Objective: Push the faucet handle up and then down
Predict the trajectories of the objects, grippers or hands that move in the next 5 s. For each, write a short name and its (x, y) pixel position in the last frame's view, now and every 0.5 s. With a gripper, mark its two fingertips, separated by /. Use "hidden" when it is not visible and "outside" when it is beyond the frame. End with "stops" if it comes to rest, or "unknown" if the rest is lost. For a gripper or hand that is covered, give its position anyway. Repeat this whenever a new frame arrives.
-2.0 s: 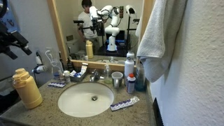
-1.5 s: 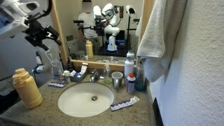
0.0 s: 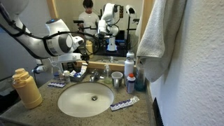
gripper: (88, 63)/(77, 64) (91, 68)/(81, 69) (93, 69)/(83, 70) (93, 70)/(83, 71) (96, 68)/(86, 69) (96, 70)/(87, 70) (96, 71)/(90, 71) (96, 72)/(93, 72) (95, 72)/(93, 72) (95, 71)/(93, 71) (95, 68)/(93, 68)

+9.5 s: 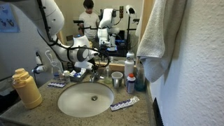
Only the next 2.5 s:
gripper: (96, 72)/(93, 72) (96, 72)/(93, 72) (95, 76)/(92, 75) (97, 83)/(88, 81) (95, 78)/(86, 76) (94, 73)/(84, 72)

